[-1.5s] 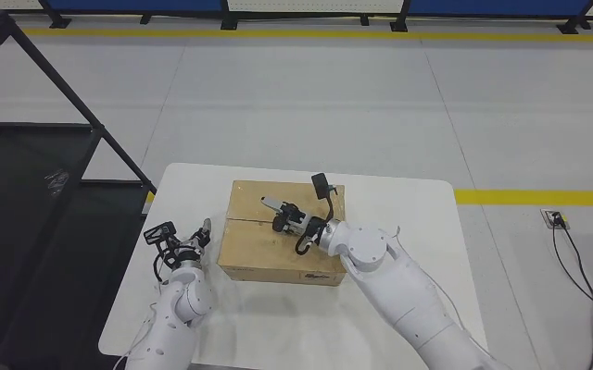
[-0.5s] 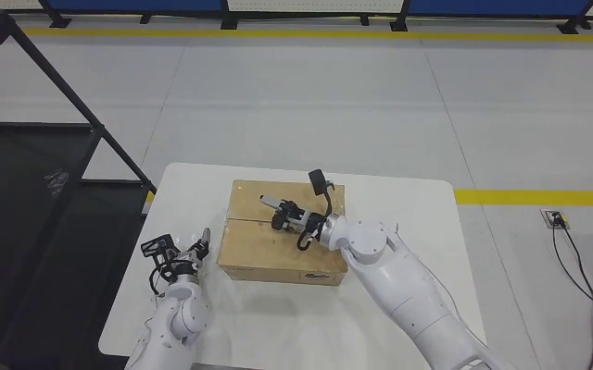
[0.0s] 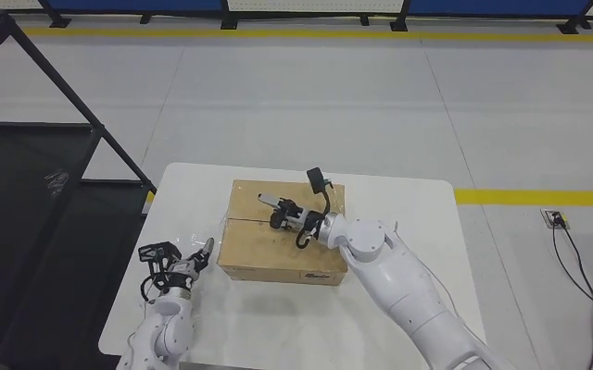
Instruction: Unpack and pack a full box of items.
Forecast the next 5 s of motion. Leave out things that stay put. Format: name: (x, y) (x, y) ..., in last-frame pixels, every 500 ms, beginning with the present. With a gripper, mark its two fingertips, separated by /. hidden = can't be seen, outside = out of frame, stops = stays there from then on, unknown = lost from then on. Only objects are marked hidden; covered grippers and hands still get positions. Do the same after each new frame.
clear tape strip: (207, 237) (208, 232) (208, 226) (209, 221) (200, 211) (193, 211) (192, 218) (194, 223) (197, 226) stops
robot's left gripper: (170, 248)/(214, 239) (185, 236)/(230, 235) (186, 230)/(230, 223) (161, 233)/(200, 210) (149, 228)/(175, 196) (138, 214)/(153, 181) (144, 214)/(161, 184) (181, 238)/(182, 211) (205, 244)/(203, 211) (222, 240)/(206, 201) (230, 222)/(200, 187)
robot's right gripper: (260, 195)/(275, 218) (258, 195)/(273, 218) (260, 194)/(274, 218) (262, 194)/(275, 218) (263, 195)/(277, 218) (265, 194)/(278, 218) (268, 194)/(280, 217) stops

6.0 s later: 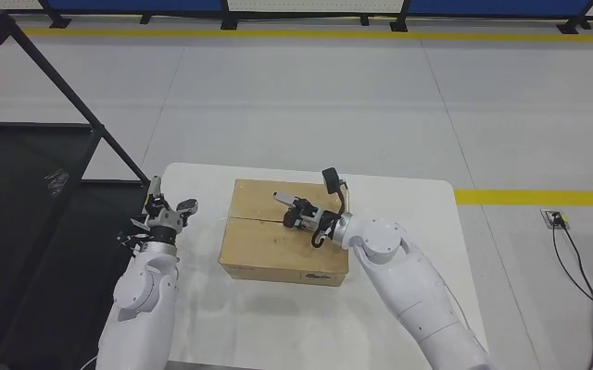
clear tape strip: (200, 219) (197, 216) (195, 212) (195, 207) (203, 202) (213, 200) (221, 200) (225, 201) (234, 202) (244, 204) (253, 207)
robot's left gripper: (191, 202)/(153, 176) (183, 196)/(144, 171) (169, 190)/(126, 166) (166, 180)/(123, 159) (183, 174)/(152, 155) (217, 173)/(204, 155) (217, 173)/(204, 155) (217, 175)/(210, 159) (246, 176)/(255, 163) (270, 190)/(295, 185) (291, 197)/(321, 196)
robot's right gripper: (276, 193)/(288, 217) (277, 192)/(289, 217) (278, 192)/(290, 217) (283, 188)/(292, 213) (306, 184)/(308, 206) (339, 191)/(332, 211) (352, 197)/(342, 218) (352, 200)/(344, 221) (365, 202)/(355, 222) (374, 206)/(361, 226) (378, 214)/(364, 232)

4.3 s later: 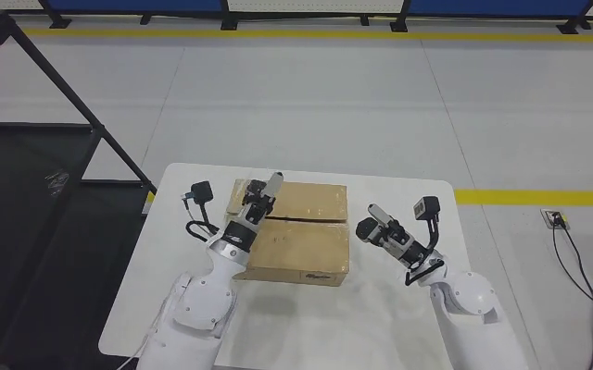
clear tape strip: (241, 204) (249, 206) (258, 208) (267, 211) (275, 213) (278, 214) (282, 214) (285, 214) stops
robot's left gripper: (261, 184)/(280, 174) (284, 195)/(312, 193) (297, 198)/(328, 198) (310, 200)/(342, 200) (318, 201)/(353, 202) (326, 203)/(360, 203) (332, 201)/(367, 201) (337, 201)/(374, 201) (322, 183)/(354, 184) (173, 176)/(181, 165) (153, 200)/(156, 187)
robot's right gripper: (372, 205)/(360, 225) (376, 211)/(363, 229) (379, 216)/(365, 234) (400, 221)/(380, 236) (420, 226)/(395, 240) (426, 229)/(400, 243) (431, 231)/(404, 244) (435, 232)/(408, 246) (430, 219)/(405, 235) (357, 183)/(358, 209) (321, 190)/(331, 217)

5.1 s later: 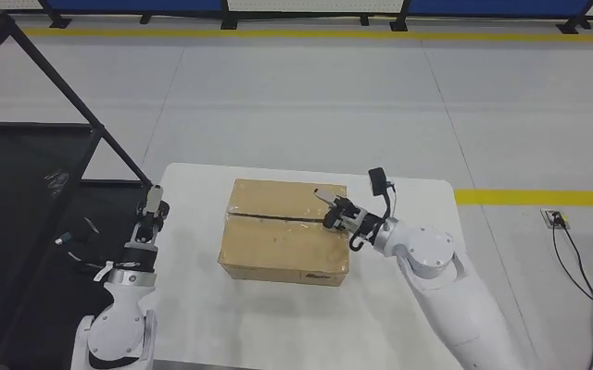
robot's left gripper: (155, 201)/(157, 188) (150, 204)/(151, 191) (148, 218)/(149, 200) (157, 225)/(158, 206) (150, 232)/(149, 214) (152, 230)/(152, 212) (162, 225)/(164, 208) (169, 221)/(172, 205) (171, 219)/(174, 203) (174, 216)/(177, 200) (178, 212)/(183, 195)
robot's right gripper: (316, 189)/(328, 217) (303, 192)/(317, 220) (278, 188)/(294, 217) (242, 188)/(262, 217) (218, 186)/(239, 215) (207, 187)/(230, 217) (214, 188)/(238, 215) (241, 189)/(263, 219) (264, 192)/(287, 224) (292, 188)/(308, 222) (331, 184)/(334, 221)

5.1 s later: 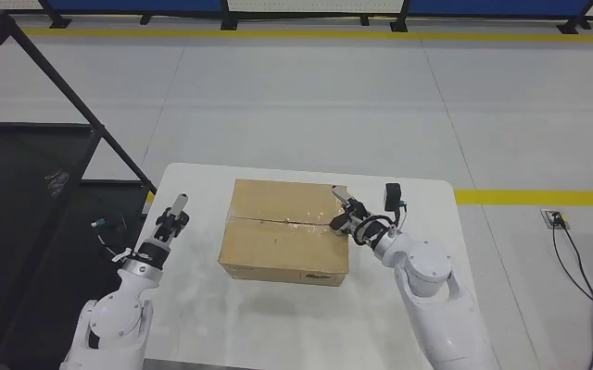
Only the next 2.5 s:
robot's left gripper: (178, 211)/(184, 195) (182, 209)/(188, 193) (182, 209)/(189, 193) (184, 210)/(192, 194) (184, 210)/(192, 194) (166, 200)/(167, 180)
robot's right gripper: (334, 185)/(336, 222) (356, 185)/(348, 220) (362, 187)/(351, 222) (364, 188)/(351, 223) (362, 190)/(351, 225) (407, 185)/(383, 215)

